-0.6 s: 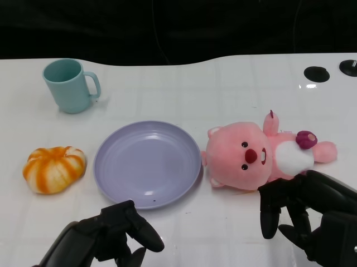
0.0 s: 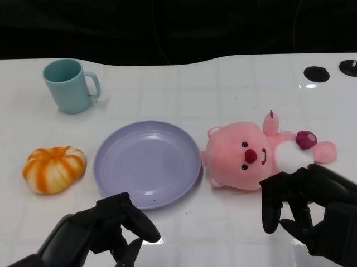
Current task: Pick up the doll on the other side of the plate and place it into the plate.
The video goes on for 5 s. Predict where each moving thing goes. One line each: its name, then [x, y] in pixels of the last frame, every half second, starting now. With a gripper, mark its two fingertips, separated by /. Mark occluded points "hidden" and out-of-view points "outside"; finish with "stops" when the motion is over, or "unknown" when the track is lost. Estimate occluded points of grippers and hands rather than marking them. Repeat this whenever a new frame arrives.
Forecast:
pink plush doll: [263, 156] [263, 156] [263, 156] [263, 156] [263, 156] [263, 156] [263, 155] [263, 148] [260, 141] [256, 143] [254, 143]
left gripper: [141, 239]/[158, 240] [140, 238]/[157, 239] [140, 238]/[156, 238] [138, 237]/[155, 238] [137, 237]/[154, 238] [135, 237]/[151, 237] [132, 236]/[149, 237] [133, 242]/[151, 242] [134, 250]/[153, 250] [137, 253]/[155, 253] [138, 255]/[156, 255]
right gripper: [281, 221]/[269, 232] [282, 203]/[267, 188] [282, 184]/[265, 145] [281, 176]/[267, 123] [278, 176]/[271, 117] [277, 174]/[272, 119] [277, 172]/[272, 127] [275, 165]/[268, 130] [272, 157]/[264, 123] [268, 158]/[260, 125] [266, 158]/[258, 125]

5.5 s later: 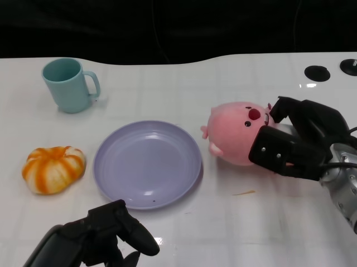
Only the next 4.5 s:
pink plush doll: [263, 138] [238, 119] [166, 116] [148, 140] [156, 158] stops
left gripper: [139, 252]/[157, 253] [142, 250]/[160, 250] [151, 253]/[169, 254] [158, 255]/[176, 256] [158, 255]/[175, 256] [161, 252]/[179, 253] [163, 250]/[180, 251] [156, 253]/[173, 253] [151, 255]/[168, 256] [150, 254]/[166, 254]
right gripper: [276, 153]/[271, 118] [253, 133]/[247, 98] [184, 130]/[176, 90] [165, 148]/[154, 108] [159, 150]/[141, 103] [180, 150]/[156, 106] [223, 177]/[199, 145] [261, 207]/[240, 199] [279, 224]/[262, 230] [282, 226]/[268, 234]

